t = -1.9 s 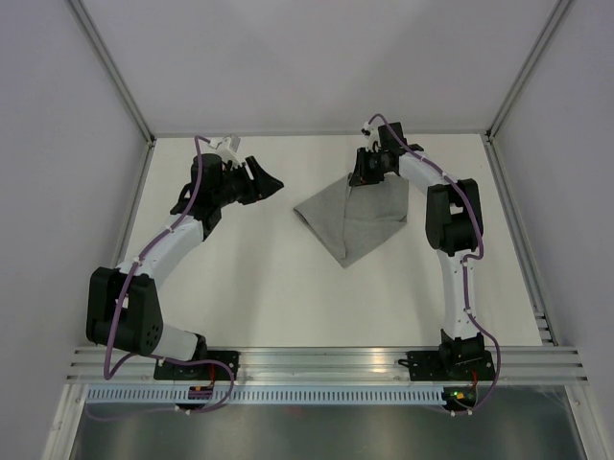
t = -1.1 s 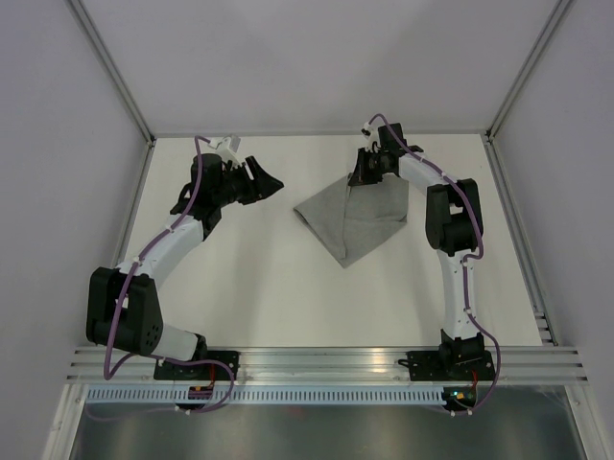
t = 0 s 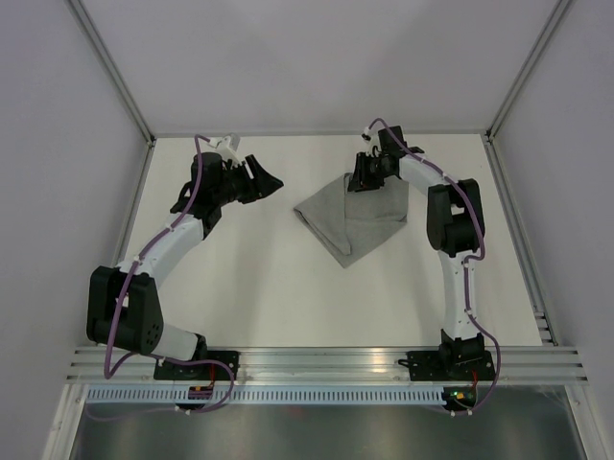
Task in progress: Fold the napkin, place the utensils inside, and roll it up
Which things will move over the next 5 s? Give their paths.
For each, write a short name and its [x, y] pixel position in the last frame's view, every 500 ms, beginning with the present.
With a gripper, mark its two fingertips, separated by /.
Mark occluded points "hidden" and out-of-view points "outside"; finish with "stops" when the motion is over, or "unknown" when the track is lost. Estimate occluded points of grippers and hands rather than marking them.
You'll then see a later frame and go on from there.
grey cloth napkin: [357, 213] [357, 213] [357, 213] [357, 213] [357, 213] [356, 213] [355, 213] [354, 211] [355, 215] [357, 224] [359, 226]
robot's left gripper: [268, 187]/[281, 183] [268, 185]/[281, 181] [268, 185]/[281, 181] [265, 183]/[279, 179] [265, 184]/[278, 180] [265, 184]/[278, 180] [265, 183]/[277, 179] [260, 191]/[273, 186] [267, 191]/[280, 190] [303, 204]/[313, 213] [336, 234]/[340, 250]
robot's right gripper: [350, 189]/[355, 189] [343, 192]/[350, 189] [325, 233]/[332, 226] [317, 235]/[326, 225] [316, 242]/[325, 232] [319, 241]/[326, 234] [321, 239]/[323, 236] [325, 238]/[327, 236] [333, 247]/[334, 245] [339, 254]/[340, 253] [341, 257]/[342, 256]

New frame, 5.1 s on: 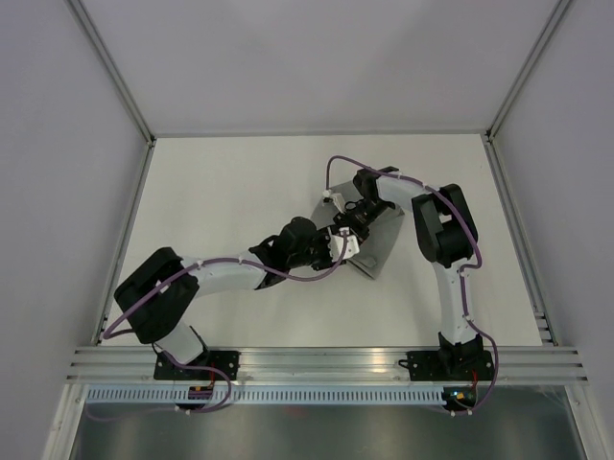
grey cloth napkin: [359, 226] [359, 227] [359, 227] [358, 226] [356, 225] [354, 224] [351, 223] [348, 224] [344, 224] stops
robot's left gripper: [337, 238]/[341, 254] [336, 244]/[338, 262] [339, 244]/[340, 266] [340, 254]/[340, 258] [343, 255]/[342, 258] [348, 260]/[348, 262] [349, 261]/[350, 263] [346, 261]/[347, 262] stops
robot's right gripper: [341, 257]/[342, 256] [341, 257]/[342, 257] [341, 257]/[342, 257] [343, 258]/[343, 257] [345, 255]/[347, 254] [352, 226]/[360, 219] [394, 210]/[404, 207] [387, 241]/[395, 230] [356, 258]/[360, 242] [350, 267]/[352, 253] [350, 263]/[350, 261]

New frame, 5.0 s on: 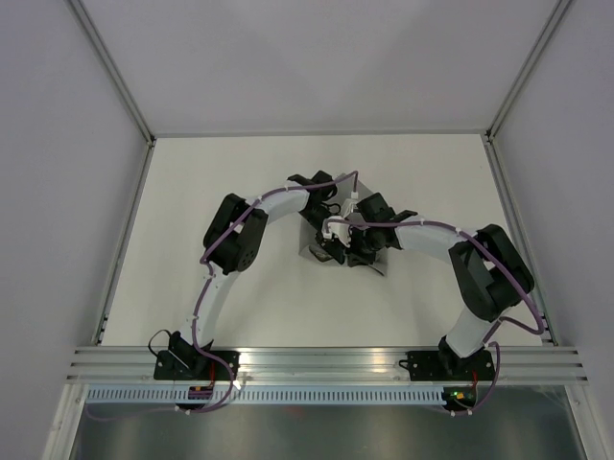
grey cloth napkin: [343, 226] [350, 224] [350, 224] [356, 227] [358, 228] [358, 228] [358, 228] [360, 226] [361, 226] [361, 227] [363, 233]
metal utensils: [346, 262] [351, 257] [350, 257] [352, 259] [353, 261] [353, 260] [353, 260] [356, 258] [357, 258] hidden [362, 268]
robot's left gripper: [342, 261]/[343, 263] [341, 250]/[344, 251] [325, 215]/[329, 217] [328, 222]/[333, 229] [340, 243]/[343, 260] [348, 255]/[348, 272] [352, 259]/[352, 266] [355, 259]/[355, 264] [358, 259]/[357, 267] [358, 264]/[358, 264] [364, 274]/[364, 274]
robot's right gripper: [350, 262]/[350, 261] [355, 258]/[355, 257] [353, 259]/[353, 258] [354, 263]/[355, 263] [357, 265]/[357, 265] [357, 264]/[357, 264] [357, 264]/[357, 264] [359, 262]/[359, 262] [359, 262]/[359, 262] [361, 261]/[361, 261] [370, 224]/[376, 218]

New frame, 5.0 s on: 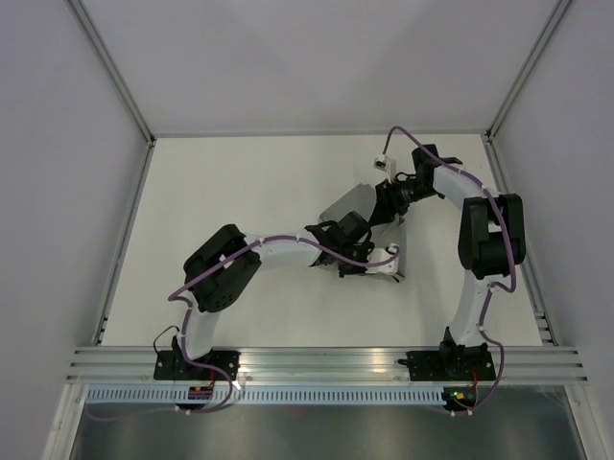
grey cloth napkin: [363, 233] [355, 240] [347, 247] [345, 247] [342, 245] [338, 246] [337, 250] [332, 249] [336, 245] stops
robot's left gripper: [364, 274]/[364, 274] [360, 276]/[360, 276] [354, 283]/[354, 283] [353, 285]/[353, 285] [351, 280]/[351, 281] [326, 225]/[327, 226] [274, 169]/[286, 172] [258, 171]/[289, 184] [317, 235]/[336, 257] [327, 258]/[335, 281] [337, 260]/[343, 283]
robot's right gripper: [370, 224]/[376, 218] [407, 205]/[416, 199] [368, 271]/[372, 254] [356, 294]/[356, 278] [353, 285]/[354, 282] [354, 287]/[354, 284] [354, 286]/[353, 283] [346, 282]/[346, 279] [347, 277]/[348, 276] stops

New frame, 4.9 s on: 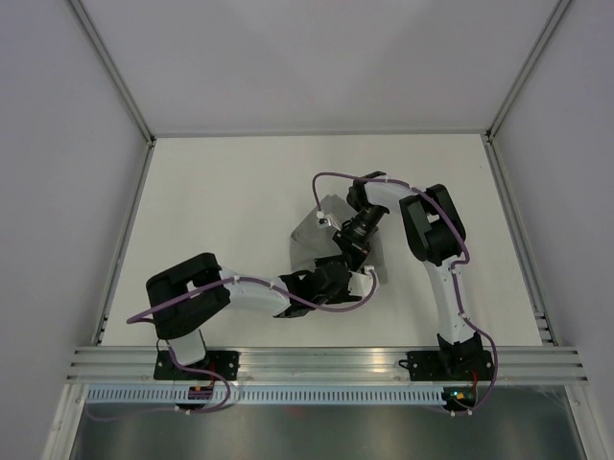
grey cloth napkin: [336, 244] [336, 244] [331, 246] [327, 252] stops
robot's left gripper: [336, 260]/[342, 283] [341, 269]/[343, 275] [345, 272]/[348, 277] [344, 276]/[347, 280] [343, 279]/[346, 283] [342, 280]/[345, 283] [343, 282]/[346, 286] [344, 284]/[347, 288] [341, 281]/[343, 285] stops
robot's right gripper: [349, 276]/[349, 275] [349, 276]/[349, 275] [352, 271]/[353, 268] [365, 238]/[369, 229] [369, 282]/[369, 263] [365, 274]/[366, 254] [366, 278]/[368, 257] [361, 285]/[362, 261] [359, 301]/[355, 277] [353, 292]/[350, 268] [354, 292]/[350, 274]

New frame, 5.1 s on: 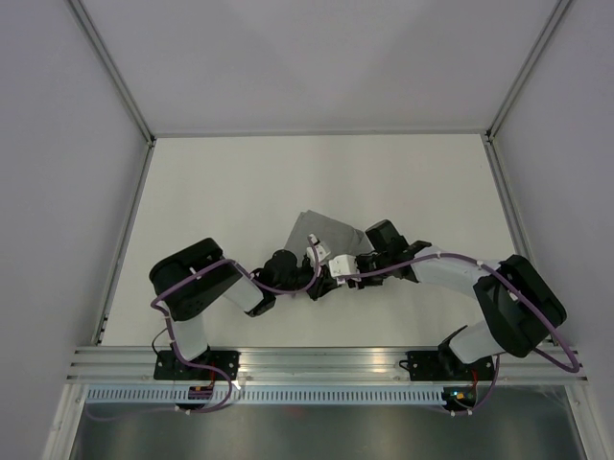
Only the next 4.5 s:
grey cloth napkin: [325, 251] [327, 250] [330, 247] [332, 247] [333, 248] [336, 250] [338, 252] stops
robot's left gripper: [339, 279]/[341, 283] [335, 273]/[339, 279] [319, 258]/[332, 269] [294, 229]/[315, 238] [305, 238]/[326, 256] [340, 267]/[349, 295] [350, 272]/[354, 290] [350, 268]/[354, 284] [355, 276]/[355, 276] [353, 273]/[353, 273]
robot's right gripper: [352, 284]/[351, 276] [352, 278]/[351, 275] [355, 274]/[354, 271] [354, 271]/[354, 269] [354, 271]/[354, 269] [357, 278]/[357, 277] [358, 279]/[358, 278] [358, 279]/[358, 278] [359, 280]/[359, 276] [363, 237]/[367, 222]

